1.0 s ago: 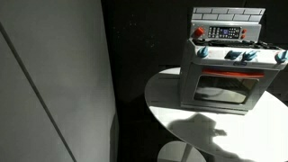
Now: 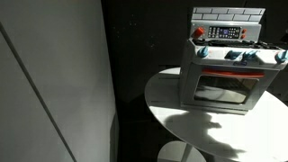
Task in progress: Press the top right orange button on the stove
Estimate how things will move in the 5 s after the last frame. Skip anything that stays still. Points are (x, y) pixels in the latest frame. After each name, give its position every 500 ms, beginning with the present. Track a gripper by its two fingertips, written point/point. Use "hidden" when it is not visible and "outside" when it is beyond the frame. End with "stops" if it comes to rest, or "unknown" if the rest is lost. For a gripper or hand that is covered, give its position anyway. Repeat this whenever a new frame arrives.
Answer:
black robot gripper: (282, 40)/(286, 43) (267, 33)/(286, 34) (259, 28)/(286, 28) (253, 28)/(280, 27) (250, 29)/(276, 29) (247, 30)/(271, 30) (244, 31)/(268, 31) (244, 30)/(267, 31) (246, 29)/(269, 30) (258, 26)/(279, 26) (273, 22)/(286, 22)

